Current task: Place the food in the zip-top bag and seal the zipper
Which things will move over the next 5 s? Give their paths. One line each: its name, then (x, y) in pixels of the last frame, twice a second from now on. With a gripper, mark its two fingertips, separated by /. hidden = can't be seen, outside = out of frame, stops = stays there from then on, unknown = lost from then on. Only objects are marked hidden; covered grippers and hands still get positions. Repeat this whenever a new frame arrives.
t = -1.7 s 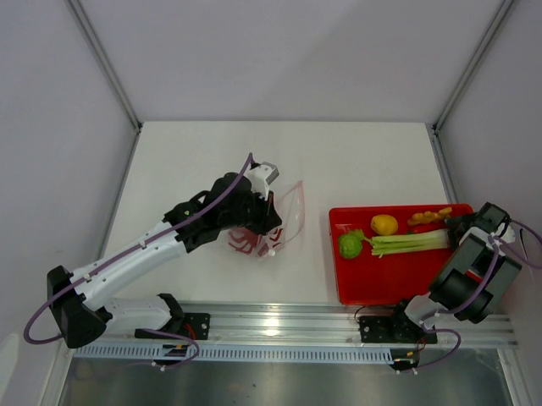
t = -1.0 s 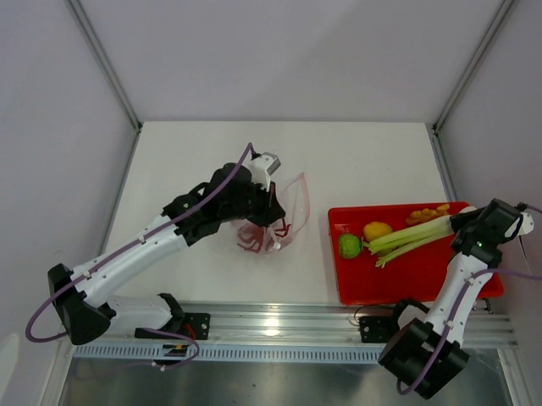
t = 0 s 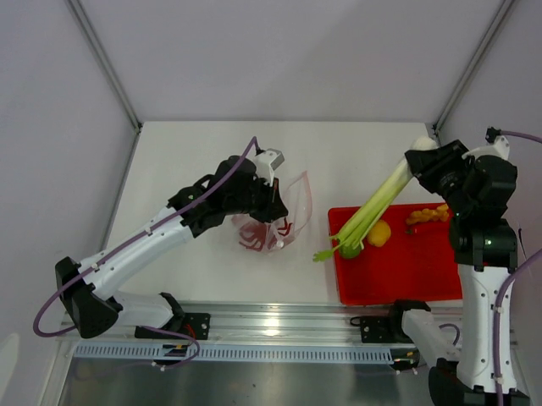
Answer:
clear zip-top bag: (274, 216) (274, 216) (274, 216) (276, 216) (281, 216) (289, 216) (286, 217) (294, 214) (297, 215) (294, 220) (294, 222)
celery bunch: (378, 200) (362, 177) (347, 155) (331, 158) (318, 172) (306, 190) (301, 211) (311, 201) (313, 199) (309, 205) (312, 207)
red toy lobster: (263, 231) (263, 231) (263, 232) (268, 231) (275, 232) (283, 234) (277, 232) (286, 233) (289, 234) (284, 235) (282, 237)
robot's left gripper: (287, 212)/(287, 212) (286, 213)/(286, 213) (286, 213)/(286, 213) (288, 208)/(288, 208) (290, 206)/(290, 206) (297, 196)/(297, 196) (293, 193)/(293, 193) (295, 194)/(295, 194) (297, 193)/(297, 193) (302, 189)/(302, 189) (302, 192)/(302, 192)
robot's right gripper: (411, 153)/(417, 158) (368, 124)/(375, 128) (375, 106)/(382, 111) (359, 110)/(366, 115) (341, 134)/(347, 139) (324, 153)/(331, 156) (310, 182)/(318, 182) (326, 163)/(335, 164) (340, 148)/(349, 148) (319, 170)/(327, 168) (304, 184)/(328, 177)

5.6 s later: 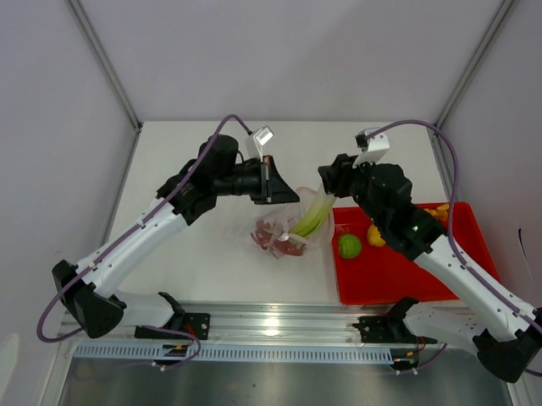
clear zip-top bag: (294, 224) (303, 221) (306, 217) (302, 217) (297, 222) (294, 225) (293, 225) (292, 226) (299, 208) (290, 211) (278, 220)
celery bunch: (314, 210) (316, 203) (317, 197) (313, 215) (305, 223) (300, 228) (298, 231) (299, 231) (296, 215) (282, 228) (265, 238)
red toy lobster: (279, 239) (295, 240) (301, 236) (294, 235) (293, 242) (287, 243) (278, 239) (277, 239) (299, 231) (293, 234) (275, 243)
robot's left gripper: (299, 198)/(299, 198) (300, 194)/(300, 194) (301, 185)/(301, 185) (304, 183)/(304, 183) (303, 185)/(303, 185) (299, 191)/(299, 191) (297, 200)/(297, 200) (297, 203)/(297, 203) (286, 207)/(286, 207) (273, 208)/(273, 208) (268, 201)/(268, 201)
robot's right gripper: (320, 168)/(336, 165) (314, 175)/(323, 171) (319, 155)/(330, 148) (306, 182)/(316, 174) (303, 194)/(314, 187) (302, 193)/(334, 184) (328, 195)/(356, 201) (323, 228)/(329, 230) (319, 197)/(319, 197) (297, 190)/(297, 190) (300, 180)/(311, 182)

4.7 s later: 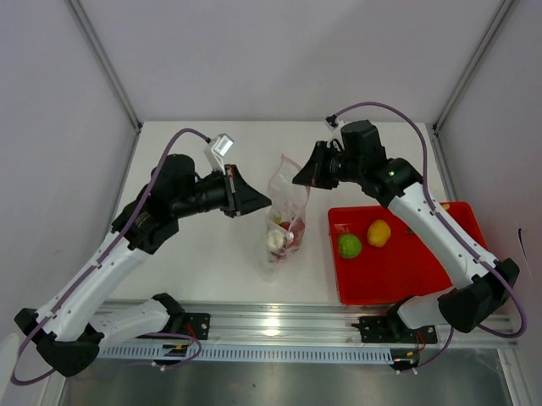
clear zip-top bag: (285, 213) (273, 225) (294, 269) (294, 274) (292, 275) (290, 274) (290, 273) (285, 272) (289, 269) (286, 267) (286, 263)
celery bunch: (276, 234) (258, 240) (277, 265) (278, 273) (278, 272) (277, 271) (277, 271) (276, 270) (277, 268) (277, 265) (277, 262)
red toy lobster: (289, 236) (265, 248) (285, 267) (294, 276) (295, 276) (293, 274) (293, 272) (292, 267) (294, 264) (294, 261) (296, 258)
robot's left gripper: (270, 200)/(270, 200) (271, 201)/(271, 201) (281, 205)/(281, 205) (300, 247)/(316, 255) (330, 267)/(354, 281) (321, 266)/(346, 279) (322, 274)/(341, 283) (315, 281)/(335, 293) (310, 292)/(332, 309) (302, 288)/(319, 301) (310, 284)/(310, 284)
robot's right gripper: (295, 180)/(295, 180) (326, 179)/(351, 186) (398, 211)/(417, 234) (395, 204)/(413, 227) (393, 204)/(411, 226) (392, 204)/(411, 226) (391, 207)/(409, 229) (387, 211)/(406, 232) (385, 211)/(403, 232) (384, 215)/(402, 236) (382, 217)/(400, 237)

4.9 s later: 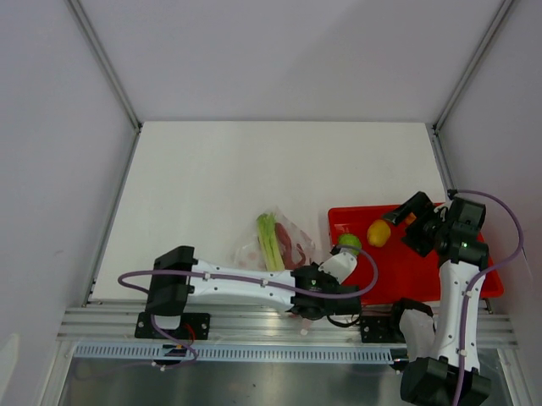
clear zip-top bag: (282, 266) (298, 254) (300, 244) (311, 240) (307, 236) (307, 233) (300, 240) (298, 246) stops
celery bunch: (275, 262) (283, 261) (285, 253) (296, 254) (292, 250) (292, 246) (287, 250) (287, 257) stops
red toy lobster: (293, 258) (306, 258) (308, 250) (316, 247) (312, 243) (312, 240) (308, 246) (307, 252) stops
bumpy green fruit: (349, 245) (349, 245) (349, 244) (352, 236) (348, 233) stops
robot's left gripper: (310, 286)/(310, 286) (303, 248)/(303, 248) (302, 230)/(302, 230) (307, 226)/(307, 226) (305, 222)/(305, 222) (305, 218)/(305, 218) (304, 227)/(304, 227) (302, 233)/(302, 233) stops
robot's right gripper: (383, 216)/(401, 237) (370, 222)/(390, 240) (339, 234)/(361, 250) (335, 228)/(355, 246) (342, 228)/(363, 246) (415, 209)/(431, 236) (437, 212)/(448, 239) (441, 206)/(453, 233) (441, 202)/(454, 227) (442, 210)/(452, 230) (442, 214)/(449, 227)

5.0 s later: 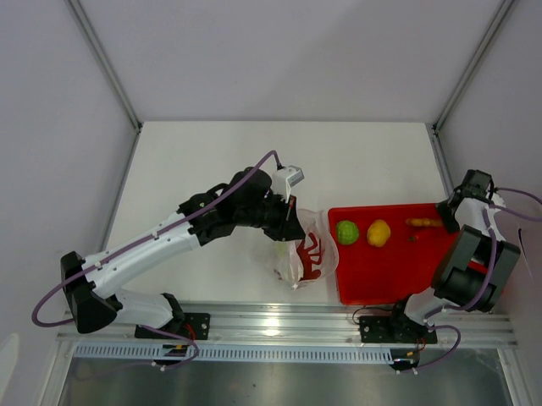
clear zip-top bag: (299, 248) (298, 248) (307, 242) (313, 236) (313, 228) (312, 222) (306, 219) (301, 222) (300, 220) (304, 219) (322, 227)
celery bunch: (287, 258) (286, 258) (293, 256) (296, 249) (296, 241) (296, 236) (293, 232) (294, 231) (292, 230) (294, 233) (318, 244)
red toy lobster: (308, 255) (307, 255) (314, 252) (318, 244) (318, 237) (316, 235) (310, 238) (306, 238) (302, 236) (303, 233) (327, 238)
orange ginger root: (428, 222) (425, 222) (422, 210) (366, 190) (346, 182) (323, 197) (319, 209) (317, 212) (319, 206) (322, 202) (329, 223)
robot's left gripper: (304, 235)/(304, 235) (305, 235)/(305, 235) (309, 231)/(309, 231) (312, 222)/(312, 222) (312, 211)/(312, 211) (312, 204)/(312, 204) stops
robot's right gripper: (441, 215)/(447, 227) (438, 220)/(441, 225) (443, 204)/(447, 210) (373, 176)/(378, 178) (355, 166)/(361, 165) (322, 182)/(328, 180) (318, 196)/(324, 193) (314, 201)/(320, 199) (322, 194)/(328, 193) (310, 192)/(324, 190) (326, 190)/(356, 187)

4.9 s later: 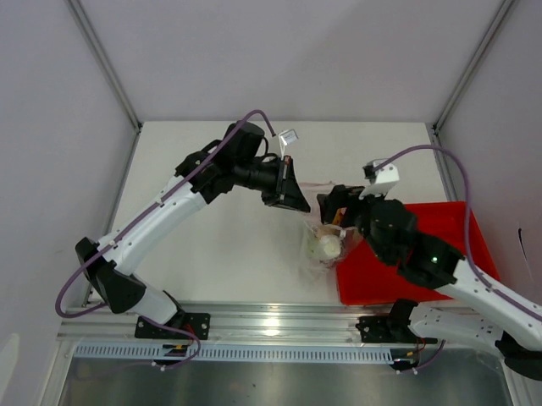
clear zip-top bag: (326, 228) (292, 222) (305, 223) (292, 225) stops
celery bunch: (324, 245) (273, 231) (293, 241) (277, 239) stops
red toy lobster: (332, 239) (284, 234) (313, 236) (297, 239) stops
orange ginger root: (335, 223) (281, 217) (298, 218) (285, 221) (289, 221) (289, 221) (289, 221) (289, 221) (286, 224) stops
yellow lemon: hidden (379, 233) (379, 233) (379, 233) (379, 233) (380, 231) (377, 210) (322, 183) (305, 207) (294, 224) (296, 223)
robot's left gripper: (309, 208)/(309, 208) (305, 206)/(305, 206) (295, 208)/(295, 208) stops
robot's right gripper: (320, 194)/(350, 190) (349, 180)/(380, 181) (379, 202)/(407, 218) (371, 215)/(394, 233) (367, 224)/(387, 240) (370, 228)/(385, 241) (373, 202)/(389, 214) (308, 192)/(326, 191) (289, 204)/(315, 201) (295, 202)/(323, 200) (380, 182)/(407, 197)

